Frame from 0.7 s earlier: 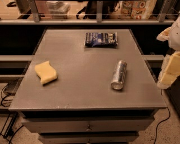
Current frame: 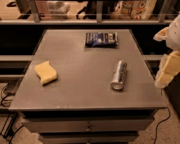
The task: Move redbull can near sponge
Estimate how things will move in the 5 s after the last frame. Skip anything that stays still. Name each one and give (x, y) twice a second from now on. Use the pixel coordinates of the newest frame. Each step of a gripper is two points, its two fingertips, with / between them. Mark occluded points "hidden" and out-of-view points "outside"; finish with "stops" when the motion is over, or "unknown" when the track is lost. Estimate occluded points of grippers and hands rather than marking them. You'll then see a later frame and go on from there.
silver redbull can: (119, 75) (119, 75) (119, 75) (119, 75) (119, 75) (119, 75) (118, 74) (116, 71) (112, 67) (107, 65) (100, 67)
robot gripper: (159, 85)/(155, 38) (146, 85)/(145, 42) (132, 86)/(134, 46) (121, 86)/(127, 50) (118, 87)/(125, 53) (116, 88)/(123, 60) (115, 89)/(120, 68) (114, 86)/(118, 64) (112, 83)/(115, 59) (107, 81)/(110, 56) (101, 83)/(103, 57)

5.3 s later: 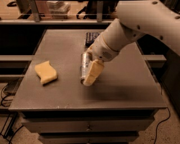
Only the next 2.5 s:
silver redbull can: (86, 69) (71, 70) (60, 72) (56, 73) stops
yellow sponge: (46, 72) (46, 72) (46, 72) (43, 72) stops
robot gripper: (87, 84)/(89, 58) (71, 84)/(74, 59) (58, 85)/(64, 62) (54, 85)/(61, 62) (52, 86)/(62, 60) (51, 86)/(62, 58)

